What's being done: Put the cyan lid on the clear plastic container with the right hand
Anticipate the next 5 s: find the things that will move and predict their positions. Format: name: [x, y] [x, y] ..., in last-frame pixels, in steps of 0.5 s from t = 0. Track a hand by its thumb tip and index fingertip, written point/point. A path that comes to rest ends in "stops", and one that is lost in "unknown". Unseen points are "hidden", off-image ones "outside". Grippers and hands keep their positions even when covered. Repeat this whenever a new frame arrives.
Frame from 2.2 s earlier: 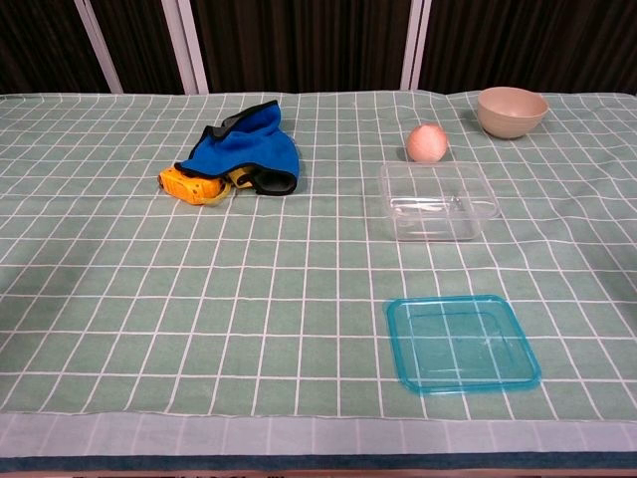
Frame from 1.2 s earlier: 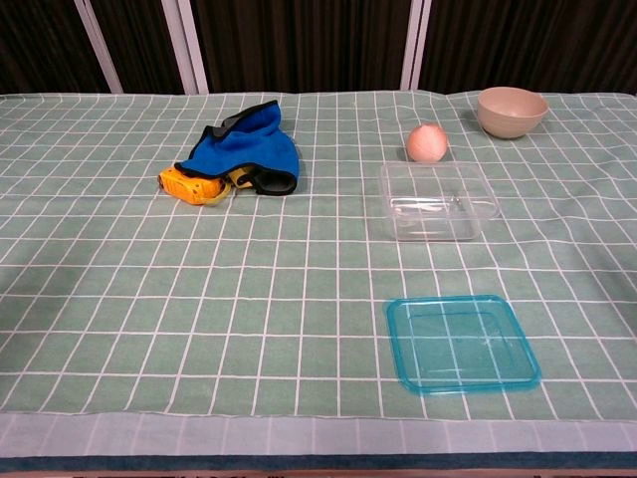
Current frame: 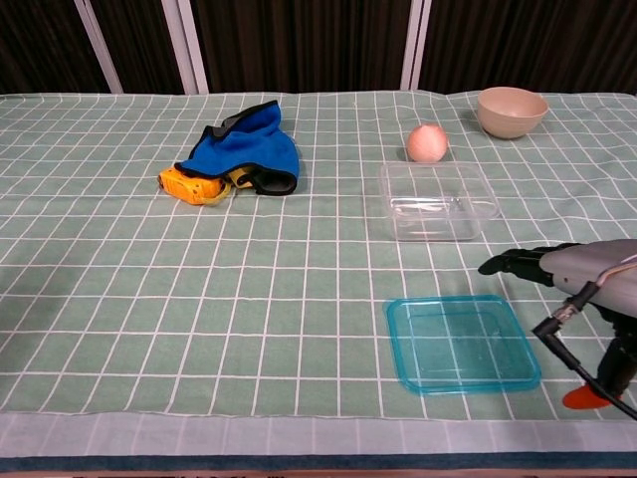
cyan plastic lid: [462, 344] [462, 344] [462, 344] [462, 344] [462, 344] [462, 344] [462, 343] [461, 343] [458, 343] [454, 340] [455, 327]
right robot hand: [565, 401]/[480, 270] [502, 402]/[436, 276] [484, 396]/[424, 274] [479, 395]/[421, 276] [475, 399]/[418, 278] [470, 395]/[416, 276] [469, 396]/[418, 276] [468, 396]/[417, 275] [463, 395]/[414, 275] [460, 390]/[411, 271] [461, 378]/[411, 257]

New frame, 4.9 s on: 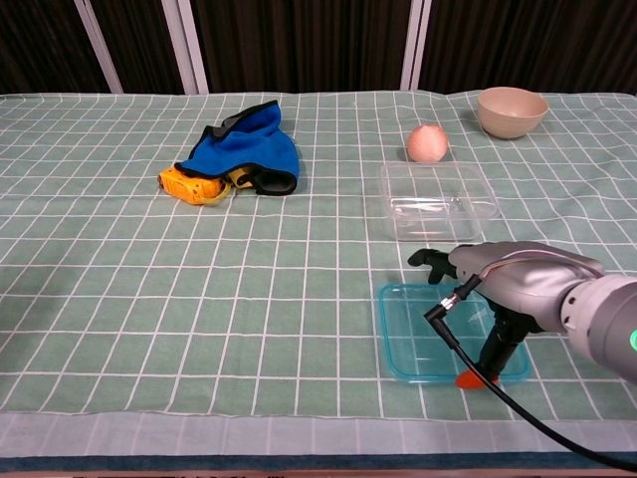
cyan plastic lid: [453, 332] [464, 307] [490, 255] [485, 177] [462, 158] [437, 154] [433, 163] [440, 168] [442, 174] [440, 179] [437, 181]
right robot hand: [459, 382]/[409, 263] [470, 358]/[420, 235] [497, 305]/[445, 181] [487, 220]/[445, 107] [461, 193]/[426, 103] [439, 185]/[403, 102] [440, 193]/[396, 114] [447, 198]/[403, 121] [446, 203]/[405, 126] [443, 209]/[405, 132] [440, 211]/[404, 134]

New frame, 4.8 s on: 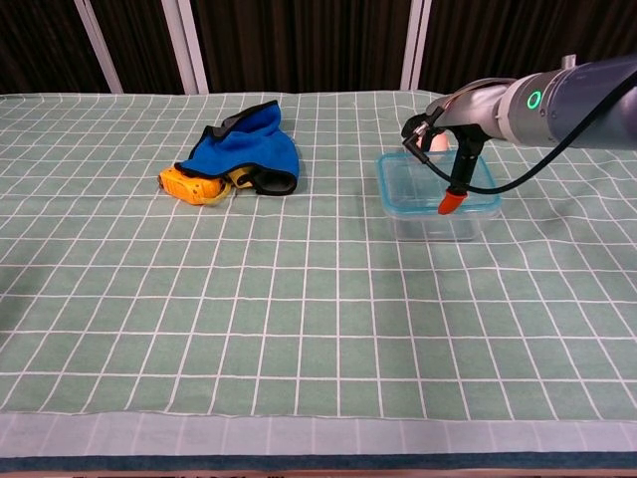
cyan plastic lid: [438, 181] [437, 181] [436, 182] [433, 185] [433, 185] [433, 186] [433, 185] [433, 185] [434, 185] [435, 176] [436, 169]
robot's right hand: [439, 171] [438, 170] [438, 172] [433, 174] [434, 174] [434, 176] [434, 175] [433, 173] [433, 167] [430, 162] [434, 155]

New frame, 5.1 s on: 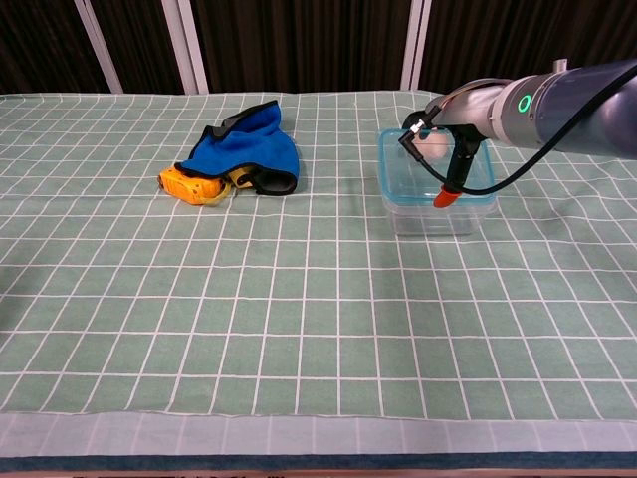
cyan plastic lid: [436, 167] [436, 170] [435, 172] [434, 175] [432, 179] stops
right robot hand: [436, 205]/[404, 127] [436, 208]/[404, 131] [435, 209]/[403, 133] [434, 211]/[402, 138] [432, 206]/[401, 134] [431, 194]/[403, 127] [431, 165]/[412, 124] [425, 149]/[424, 141] [433, 165]/[432, 157] [441, 177]/[439, 170] [443, 178]/[442, 171]

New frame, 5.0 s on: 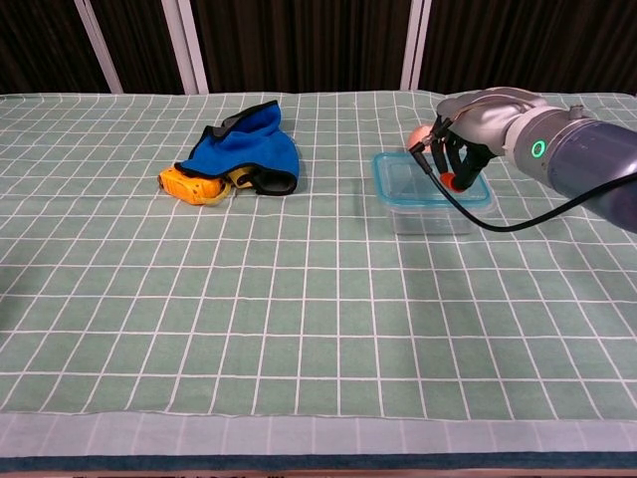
right robot hand: [443, 178]/[442, 171] [449, 179]/[448, 172] [458, 191]/[457, 184] [461, 196]/[460, 189] [466, 194]/[466, 187] [466, 197]/[466, 190] [465, 196]/[464, 189] [457, 179]/[457, 173] [452, 154]/[452, 147] [444, 160]/[443, 154] [439, 166]/[438, 160]

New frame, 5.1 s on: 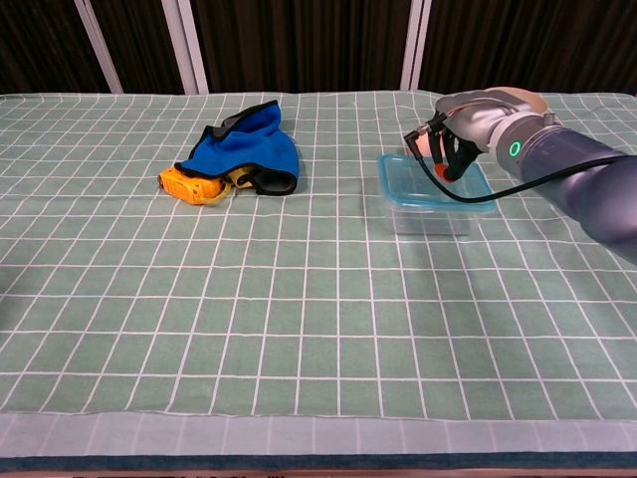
right robot hand: [438, 168]/[437, 161] [436, 167]/[435, 161] [420, 171]/[419, 164] [405, 189]/[404, 182] [401, 195]/[400, 188] [403, 197]/[403, 190] [403, 203]/[403, 196] [403, 188]/[403, 182] [406, 151]/[406, 145] [391, 156]/[391, 149] [384, 159]/[384, 153]

